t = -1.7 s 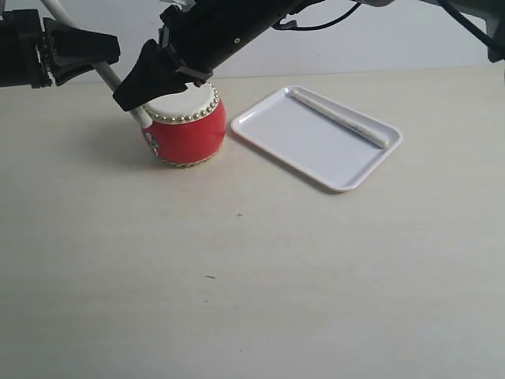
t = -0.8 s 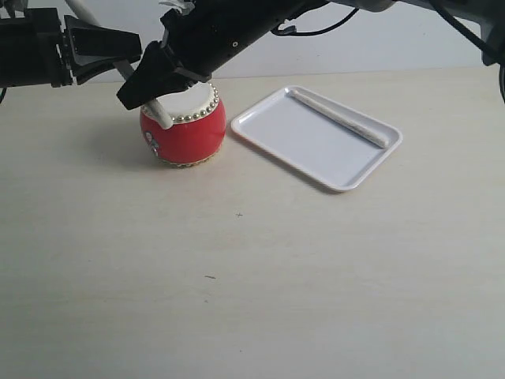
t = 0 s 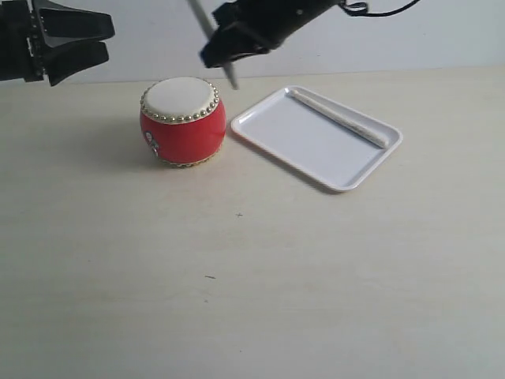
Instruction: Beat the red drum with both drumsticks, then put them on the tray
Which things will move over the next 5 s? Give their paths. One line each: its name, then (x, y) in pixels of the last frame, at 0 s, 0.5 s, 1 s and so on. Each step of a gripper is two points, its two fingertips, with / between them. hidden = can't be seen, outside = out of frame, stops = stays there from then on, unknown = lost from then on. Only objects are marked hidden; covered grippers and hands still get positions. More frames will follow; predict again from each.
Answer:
white wooden drumstick: (208, 32) (304, 70) (317, 119) (321, 130) (312, 126) (305, 133) (301, 127) (300, 125) (304, 136) (302, 148) (302, 148)
robot's left gripper: (108, 50)/(116, 24) (97, 48)/(97, 47) (76, 40)/(76, 40) (98, 36)/(99, 36) (98, 36)/(98, 36) (98, 36)/(98, 36) (98, 36)/(98, 36) (98, 37)/(98, 37) (98, 37)/(98, 37) (93, 43)/(94, 43) (27, 30)/(28, 30)
robot's right gripper: (205, 63)/(212, 63) (326, 102)/(333, 98) (336, 151)/(342, 146) (349, 155)/(355, 149) (342, 146)/(346, 138) (334, 154)/(338, 146) (340, 157)/(345, 149) (324, 146)/(329, 139) (323, 162)/(340, 142) (320, 119)/(346, 95) (337, 91)/(338, 90)

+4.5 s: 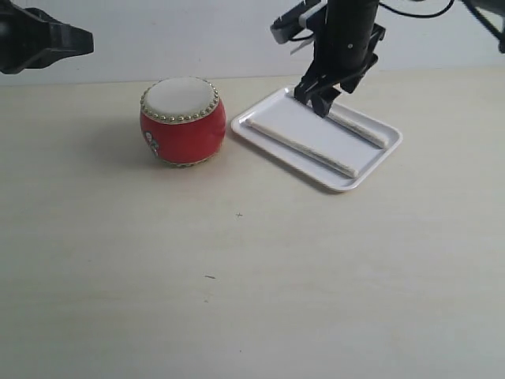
robot's left gripper: (93, 43)/(94, 43) (27, 30)/(28, 30) (45, 59)/(46, 60) (48, 69)/(48, 69) (0, 47)/(1, 47) outside outside outside outside outside outside
robot's right gripper: (320, 119)/(346, 95) (337, 91)/(338, 90) (360, 83)/(361, 83) (375, 50)/(375, 50) stops

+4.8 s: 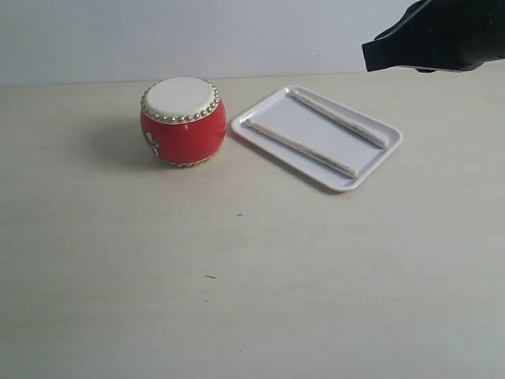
robot's right gripper: (375, 50)/(375, 49) (375, 50)/(375, 49) (375, 50)/(375, 49) (375, 50)/(375, 49) (385, 77)/(385, 77) outside outside outside stops

